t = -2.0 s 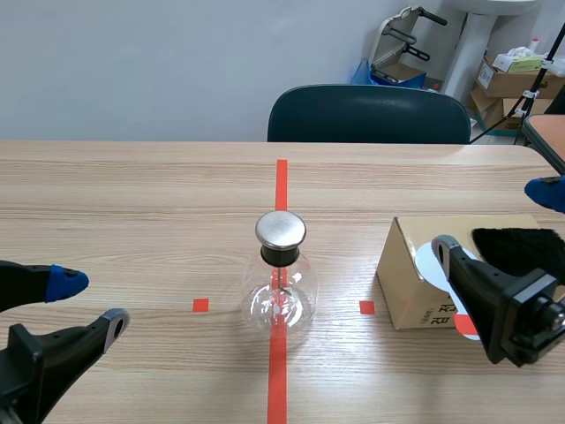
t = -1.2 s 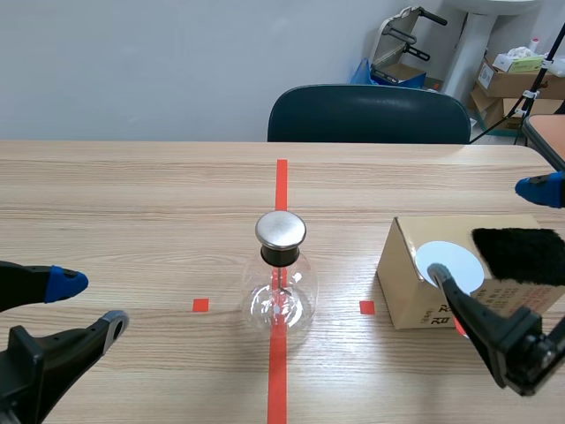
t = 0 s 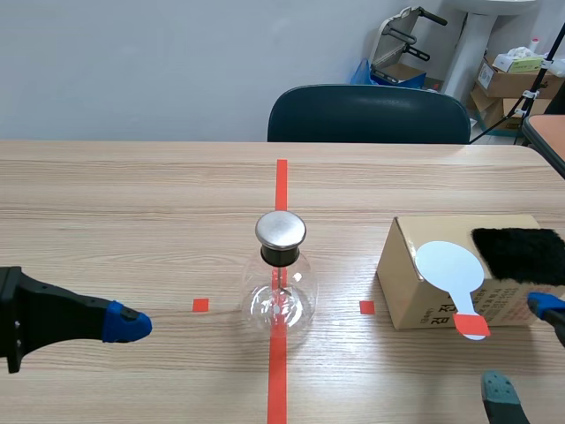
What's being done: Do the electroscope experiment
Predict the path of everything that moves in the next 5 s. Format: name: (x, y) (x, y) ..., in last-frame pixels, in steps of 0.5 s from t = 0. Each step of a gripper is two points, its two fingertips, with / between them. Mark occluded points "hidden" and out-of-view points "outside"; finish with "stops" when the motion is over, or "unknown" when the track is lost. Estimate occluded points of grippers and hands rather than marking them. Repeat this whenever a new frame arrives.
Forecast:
robot's left gripper: (148, 333)/outside (148, 338)/outside (146, 347)/outside (146, 347)/outside (146, 347)/outside (149, 327)/(165, 422) (149, 327)/(165, 422) (149, 327)/(165, 422) (149, 327)/(164, 422) (149, 328)/(164, 422) (148, 332)/outside
robot's right gripper: (490, 379)/(536, 309) (452, 343)/(489, 279) (447, 359)/(483, 294) (458, 338)/(468, 320) (463, 329)/(463, 328) stops

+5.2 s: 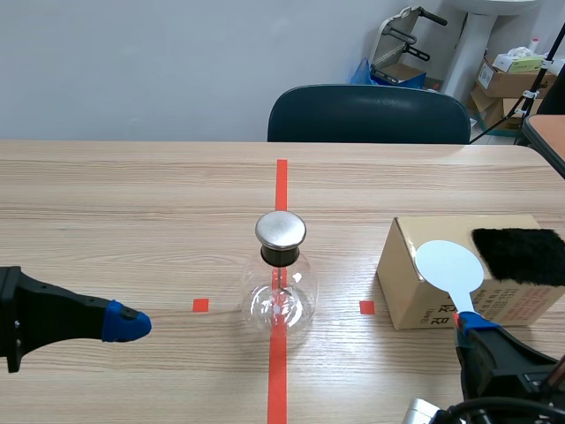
white plastic paddle: (454, 280) (455, 269) (459, 205) (426, 155) (383, 180) (379, 190) (378, 194) stops
robot's left gripper: (148, 332)/outside (147, 335)/outside (146, 332)/outside (168, 310)/(168, 310) (193, 297)/(193, 297) (200, 305)/(200, 305) (219, 303)/(219, 303) (233, 297)/(233, 297) (238, 301)/(238, 301) (239, 302)/(239, 302) (232, 305)/(232, 305)
robot's right gripper: (463, 329)/(463, 328) (463, 329)/(463, 328) (476, 231)/(477, 230) (416, 189)/(417, 188) (383, 224)/(383, 223) (382, 235)/(382, 234) stops

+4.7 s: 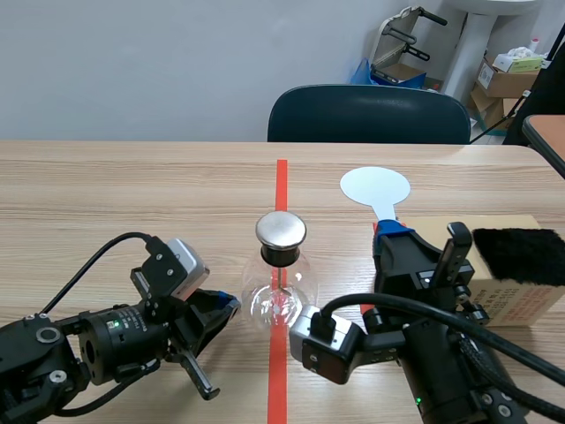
white plastic paddle: (378, 196) (378, 196) (378, 196) (378, 196) (378, 196) (378, 196) (373, 197) (344, 203) (285, 222) (312, 211) (384, 198)
robot's left gripper: (237, 304)/(237, 304) (232, 305)/(232, 305) (232, 307)/(232, 307) (232, 307)/(232, 307) (232, 307)/(232, 307) (231, 320)/(231, 320) stops
robot's right gripper: (382, 238)/(383, 237) (382, 238)/(383, 237) (382, 238)/(383, 237) (382, 238)/(383, 237) (382, 238)/(383, 237) (382, 238)/(383, 237) (382, 238)/(383, 237) (339, 249)/(339, 248) (293, 271)/(293, 270) (324, 255)/(324, 254) (394, 236)/(394, 235)

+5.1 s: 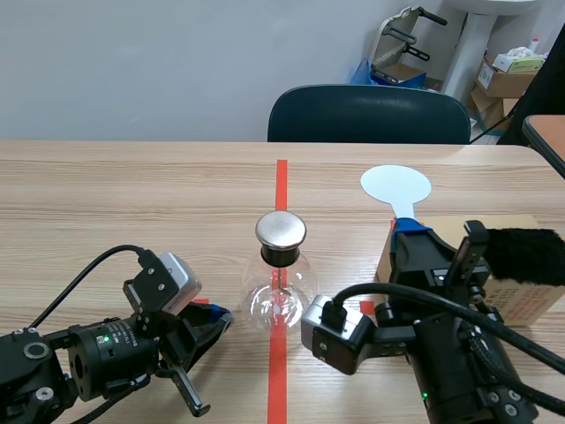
white plastic paddle: (399, 195) (356, 202) (309, 214) (303, 218) (363, 205) (411, 194) (414, 194) (416, 194) (430, 199) (460, 211) (490, 222)
robot's right gripper: (400, 236)/(401, 234) (379, 239)/(379, 237) (309, 262)/(309, 261) (298, 268)/(298, 266) (350, 245)/(350, 244) (415, 235)/(416, 233) (415, 235)/(416, 233) (415, 235)/(416, 233) (415, 235)/(416, 233) (414, 232)/(415, 231) (494, 260)/(495, 259)

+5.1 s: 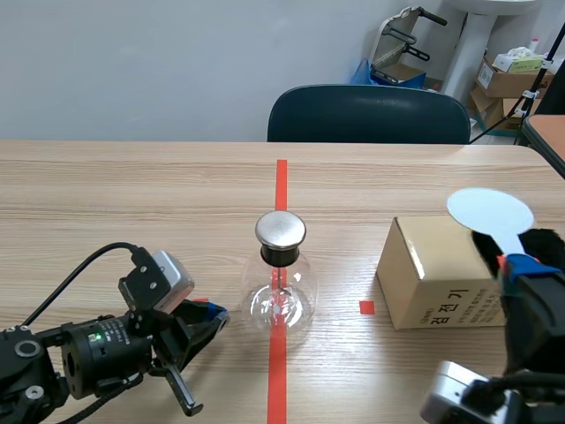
white plastic paddle: (496, 224) (561, 181) (549, 236) (551, 271) (549, 274) (540, 276) (537, 277) (544, 276) (555, 273) (556, 274) (561, 268)
robot's left gripper: (225, 313)/(225, 314) (187, 302)/(199, 334) (151, 317)/(153, 370) (144, 337)/(139, 394) (123, 309)/(116, 361) (120, 298)/(122, 353) (119, 287)/(120, 341) stops
robot's right gripper: (517, 273)/(518, 272) outside outside outside (551, 330)/(551, 329) (546, 332)/(547, 331) (550, 331)/(551, 330) (559, 331)/(560, 330) outside outside outside

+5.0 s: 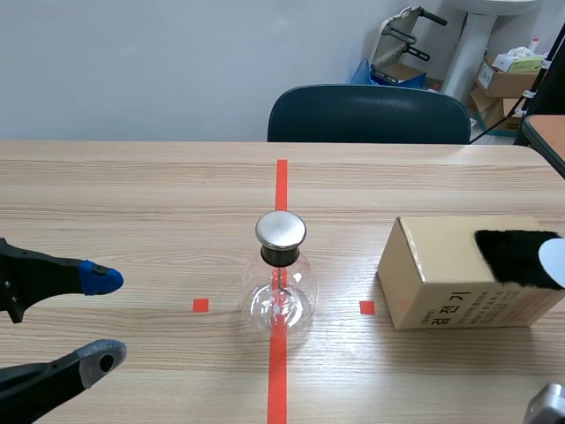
white plastic paddle: (561, 268) (563, 259) (562, 262) (558, 272) (542, 278) (516, 282) (516, 282) (516, 283) (539, 279) (525, 281) (523, 282)
robot's right gripper: outside outside outside outside outside (541, 335)/(542, 334) (527, 339)/(528, 338) (537, 337)/(538, 336) outside (541, 335)/(542, 334) (540, 336)/(541, 335)

